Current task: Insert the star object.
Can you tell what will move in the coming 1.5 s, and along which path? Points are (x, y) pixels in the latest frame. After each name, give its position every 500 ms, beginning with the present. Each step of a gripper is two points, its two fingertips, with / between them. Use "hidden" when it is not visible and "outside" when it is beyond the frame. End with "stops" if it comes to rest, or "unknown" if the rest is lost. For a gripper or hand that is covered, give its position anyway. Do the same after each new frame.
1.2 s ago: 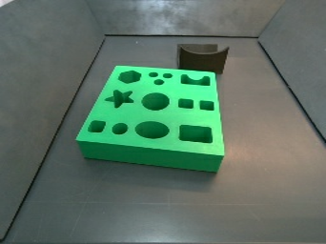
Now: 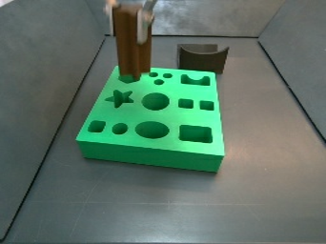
brown star peg: (133, 42) (116, 74) (119, 73) (114, 84)
green shape-sorting board: (155, 115) (155, 115) (156, 115) (148, 114)
robot gripper: (113, 35)/(142, 42) (99, 69)/(121, 78) (102, 67)/(124, 77) (100, 81)/(117, 92)

